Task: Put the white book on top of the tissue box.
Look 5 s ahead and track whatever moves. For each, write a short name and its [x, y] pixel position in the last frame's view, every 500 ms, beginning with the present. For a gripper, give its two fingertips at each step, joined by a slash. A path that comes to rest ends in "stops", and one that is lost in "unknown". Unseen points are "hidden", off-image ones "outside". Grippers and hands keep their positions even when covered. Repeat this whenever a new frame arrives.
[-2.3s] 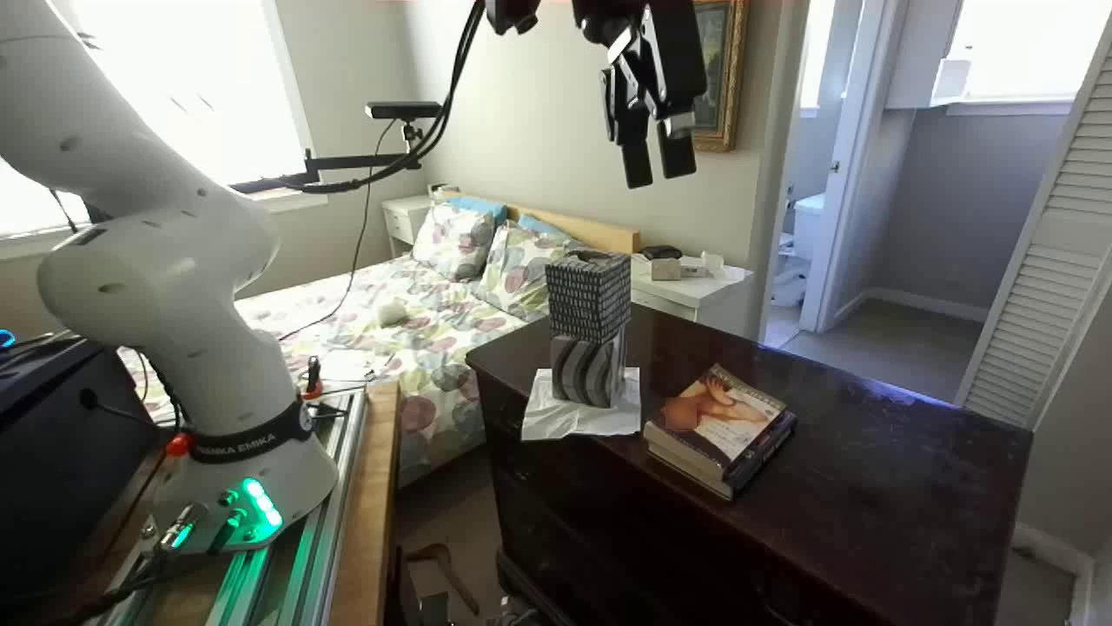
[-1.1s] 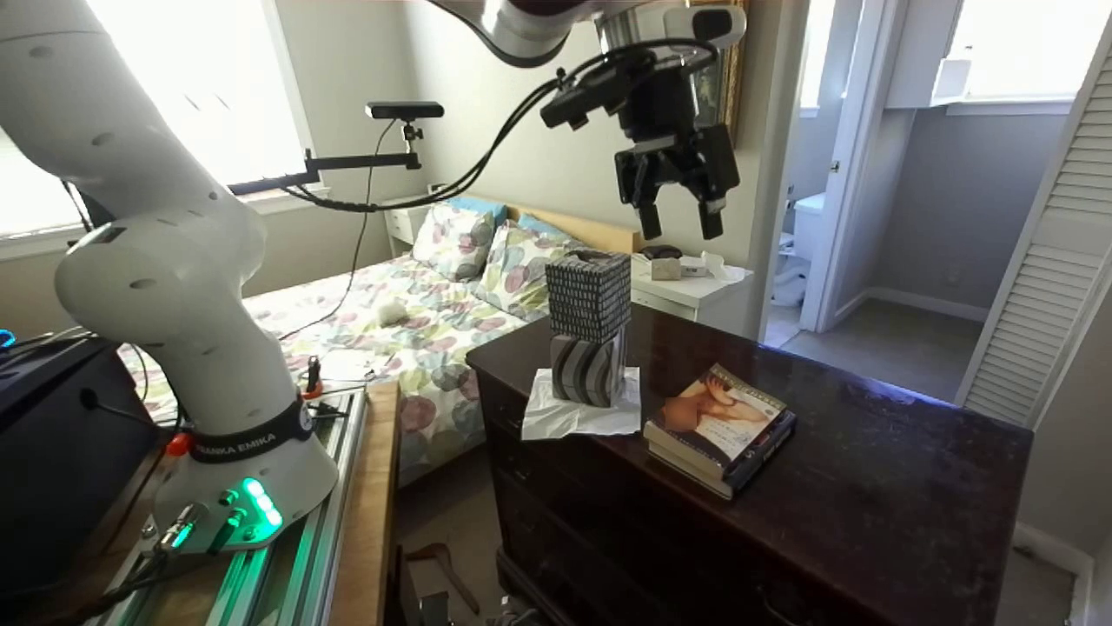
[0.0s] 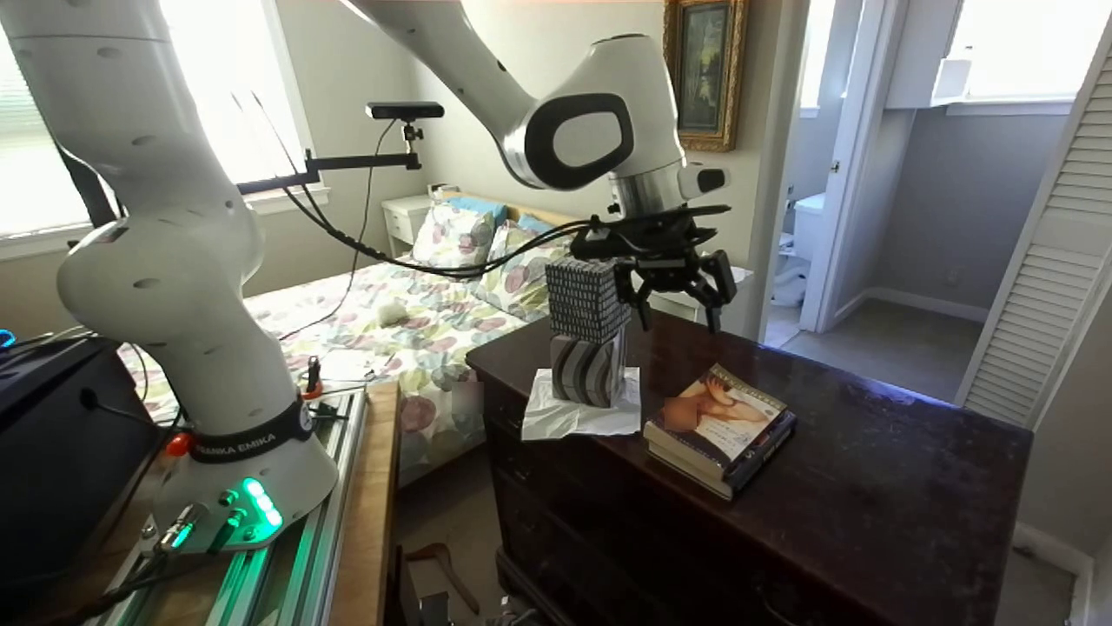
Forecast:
gripper: [714, 332]/[653, 330] [693, 347]/[637, 347] [690, 380]/[636, 380] [688, 409]/[633, 408] [694, 422]/[639, 419] [696, 423]/[643, 421] [703, 421]/[648, 420] [712, 418]/[658, 419] [709, 422]/[657, 421] [689, 427]/[663, 426] [679, 428]/[676, 428]

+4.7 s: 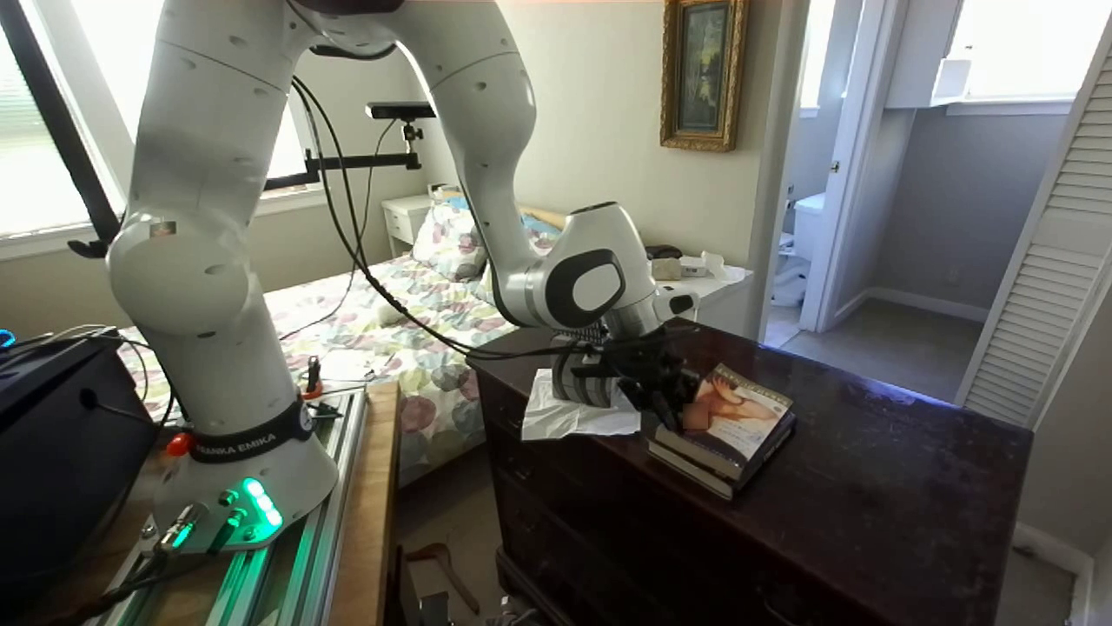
white paperback book: [721, 421] [722, 419] [720, 413] [710, 401] [710, 395] [721, 381] [735, 357] [733, 324] [726, 286] [716, 249] [704, 211]
gripper: [683, 428]/[670, 427] [679, 428]/[676, 428] [700, 402]/[697, 402] [721, 370]/[718, 370] [734, 355]/[731, 355] [742, 322]/[739, 322] [741, 275]/[738, 276] [732, 241]/[728, 242] [729, 188]/[726, 189] [732, 137]/[729, 139] [722, 82]/[720, 84]

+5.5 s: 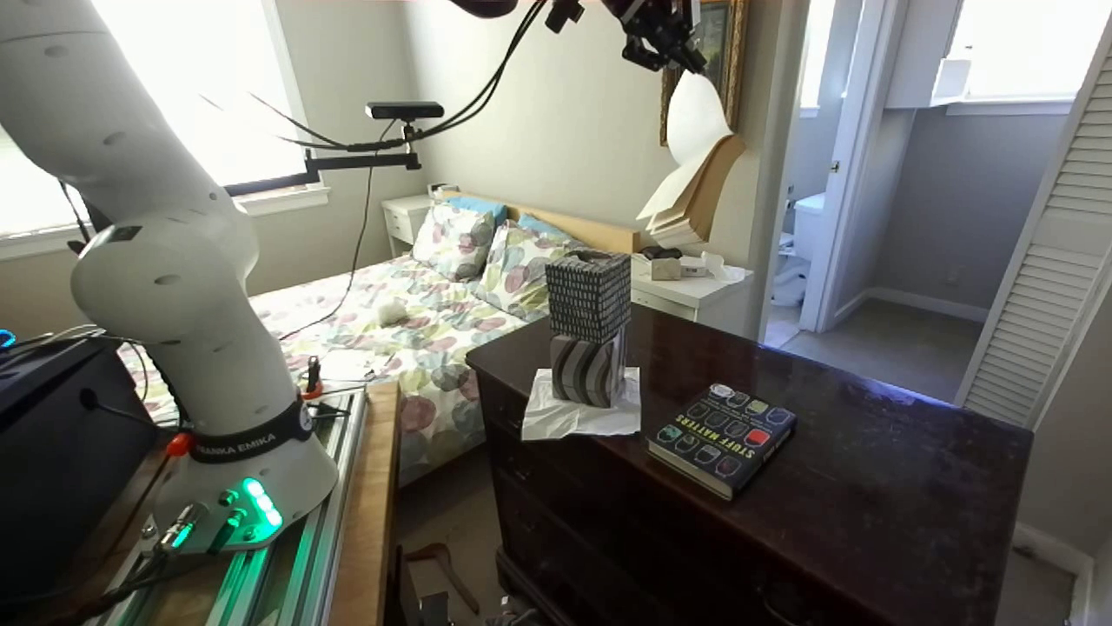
white paperback book: [693, 176] [670, 177] [638, 171] [618, 172] [600, 181] [585, 192] [584, 195] [583, 193] [578, 185] stops
gripper: [704, 67]/[701, 70] [672, 78]/[669, 80] [643, 73]/[640, 75] [623, 71]/[620, 73] [603, 86]/[601, 88] [588, 99]/[585, 100] [585, 102]/[582, 103] [583, 101]/[580, 102] [579, 91]/[576, 92] stops

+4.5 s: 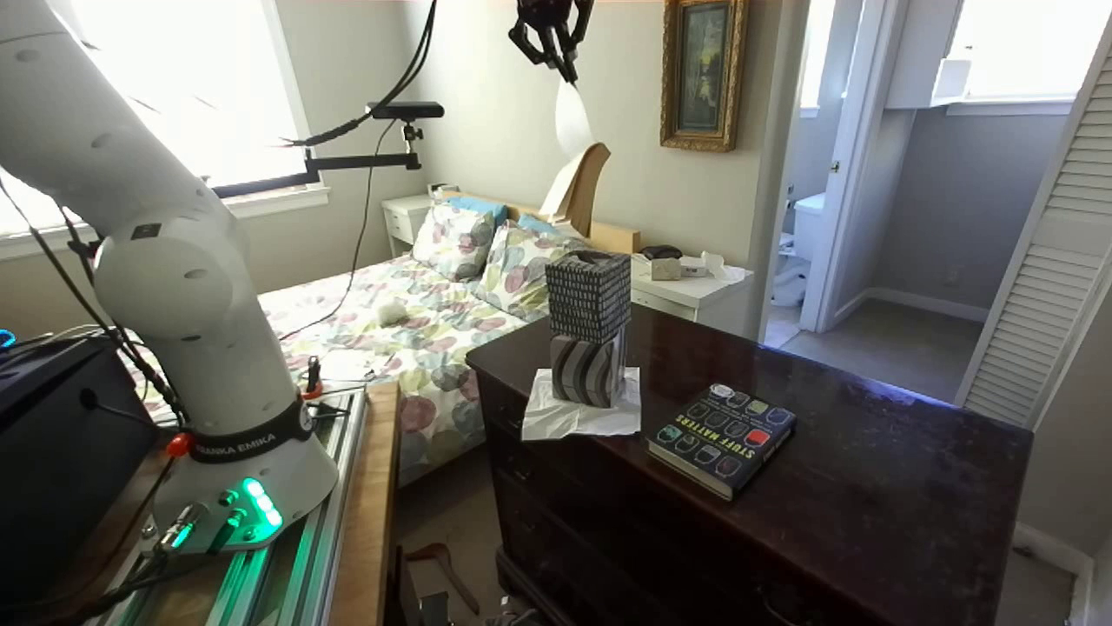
white paperback book: [573, 177] [570, 183] [565, 188] [563, 195] [569, 204] [571, 213] [571, 224] [570, 236] [574, 242] [577, 247] [580, 249]
gripper: [575, 80]/[572, 82] [576, 84]/[573, 85] [570, 91]/[567, 92] [571, 98]/[568, 99] [575, 109]/[572, 110] [581, 116]/[578, 116] [587, 134]/[584, 134] [592, 158]/[589, 158] [609, 167]/[606, 167] [616, 180]/[613, 180] [619, 194]/[615, 194]

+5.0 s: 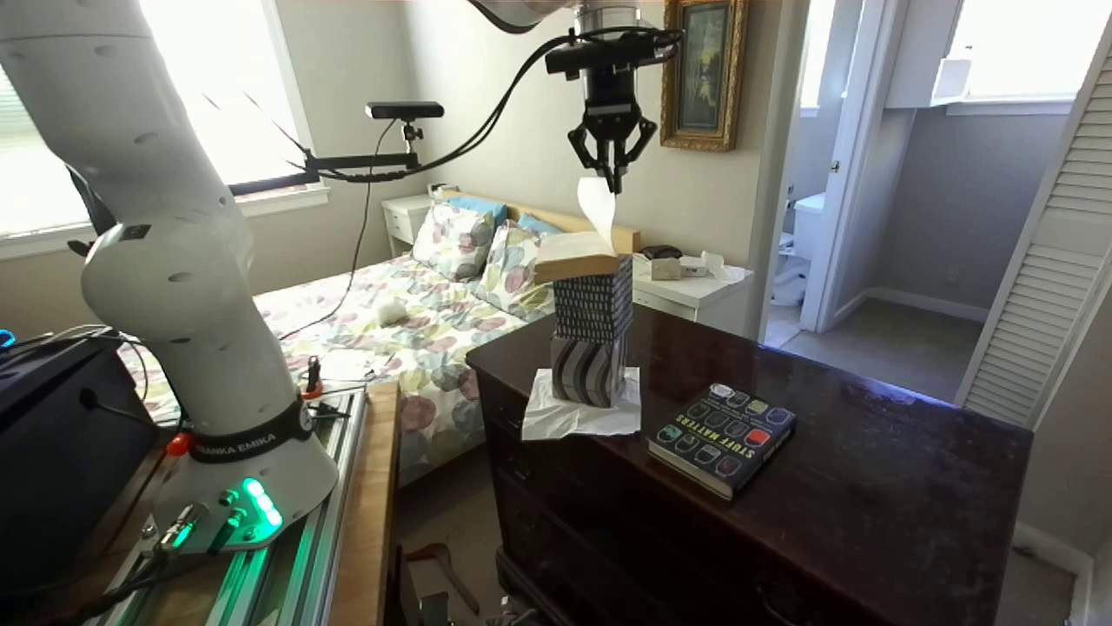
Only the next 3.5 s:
gripper: [619, 194]/[615, 194] [618, 201]/[614, 202] [631, 200]/[599, 203] [643, 193]/[587, 198] [637, 194]/[581, 196] [626, 192]/[570, 189] [622, 191]/[566, 186] [650, 193]/[594, 196]

